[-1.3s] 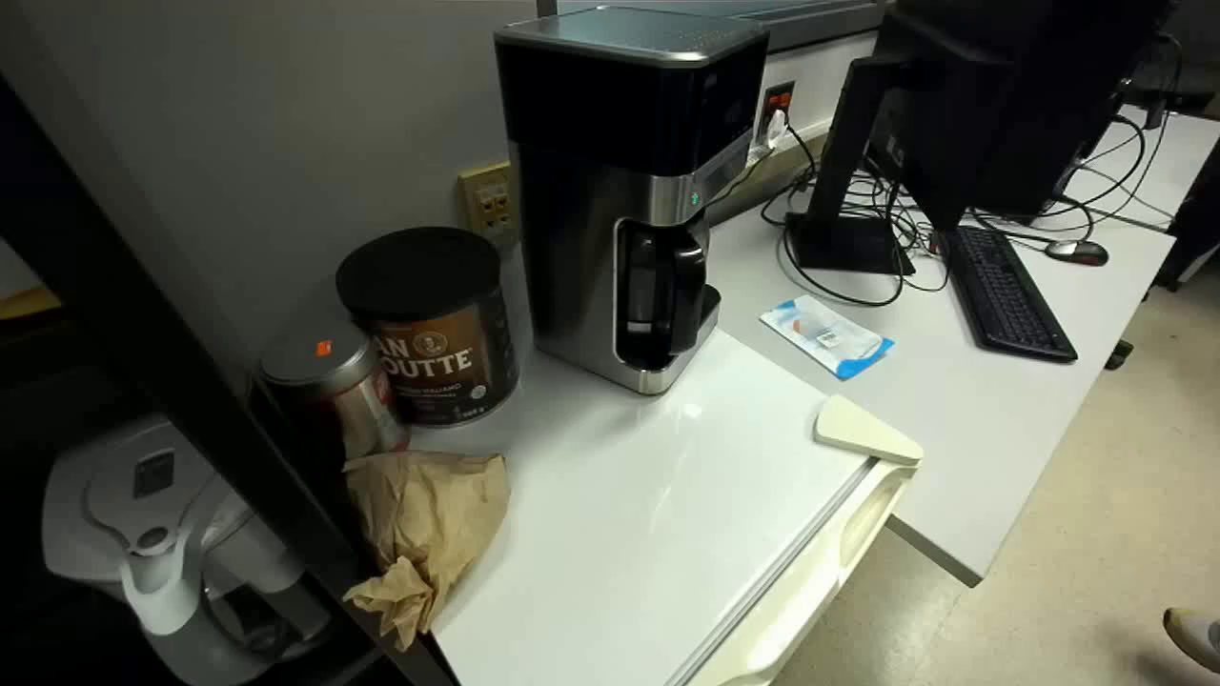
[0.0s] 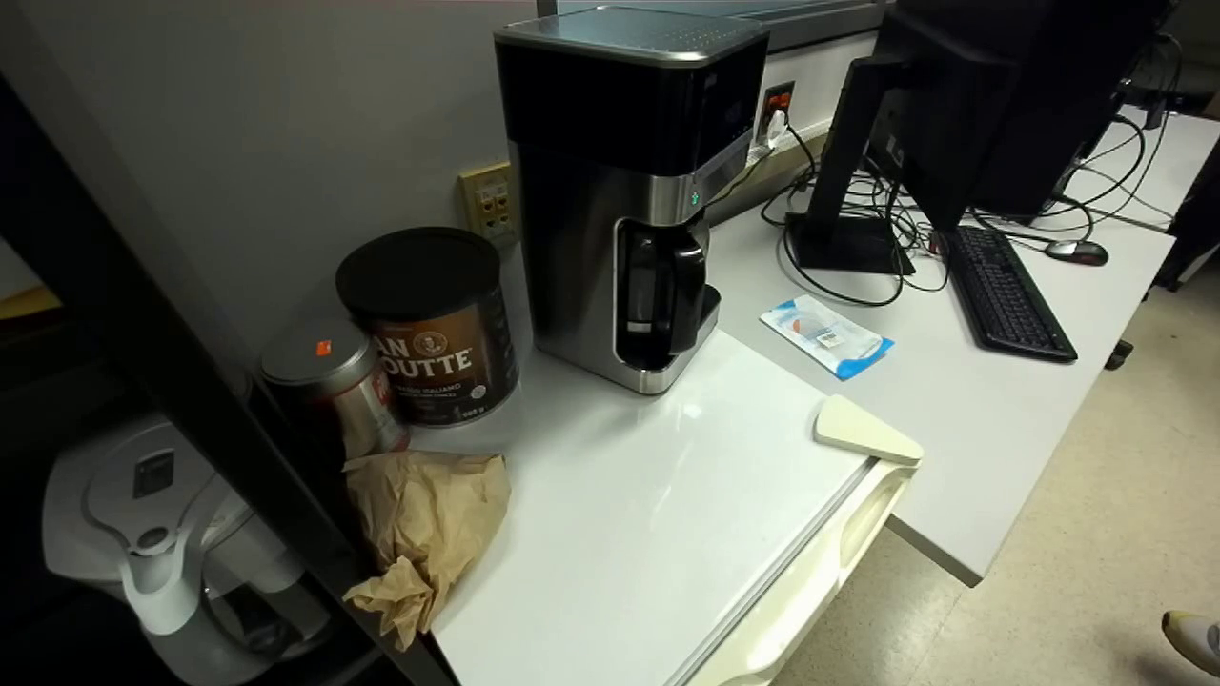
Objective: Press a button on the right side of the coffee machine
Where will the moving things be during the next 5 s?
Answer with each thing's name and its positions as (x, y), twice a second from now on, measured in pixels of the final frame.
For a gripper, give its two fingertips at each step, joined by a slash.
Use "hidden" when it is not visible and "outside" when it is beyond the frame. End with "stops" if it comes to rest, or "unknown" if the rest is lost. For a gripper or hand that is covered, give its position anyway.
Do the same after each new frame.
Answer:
gripper: outside outside outside (1040, 77)/(1053, 106) (920, 122)/(921, 123) (838, 124)/(839, 125) (827, 124)/(827, 125) (815, 138)/(815, 139) (787, 141)/(788, 143) (764, 147)/(765, 148) (753, 146)/(753, 147)

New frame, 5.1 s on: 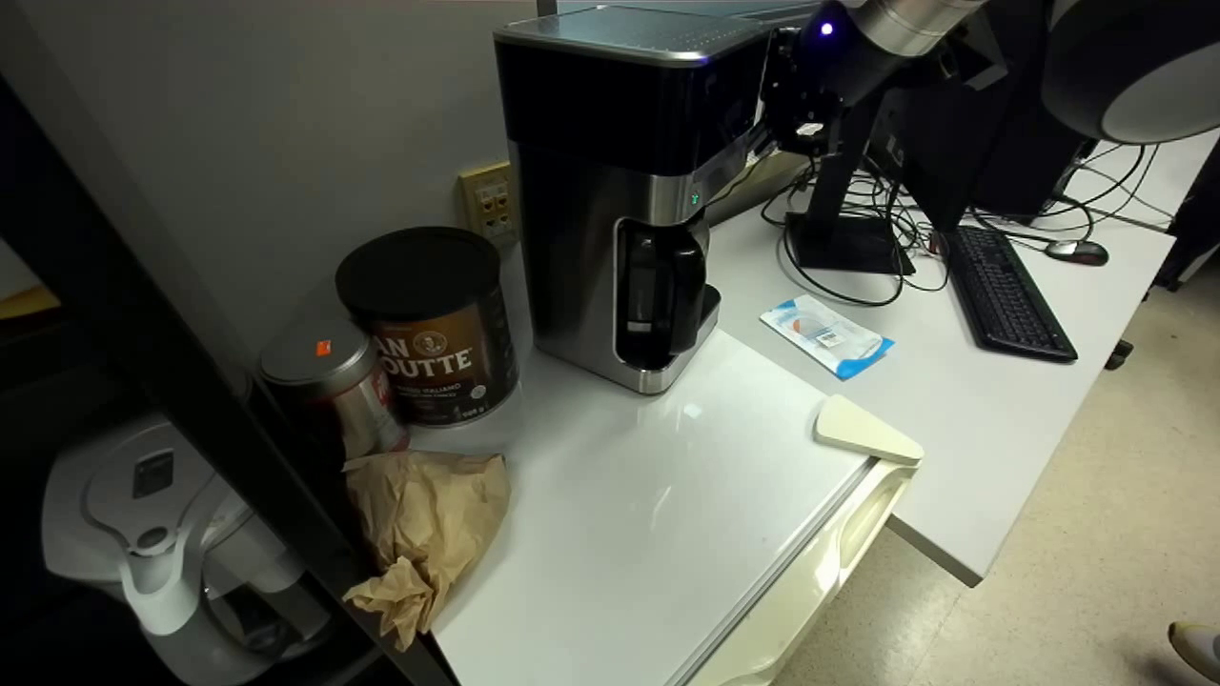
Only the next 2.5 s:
gripper: (753, 146)/(753, 147) (752, 146)/(753, 147) (763, 148)/(763, 149) (826, 152)/(826, 153) (901, 138)/(902, 139) (959, 137)/(959, 138)

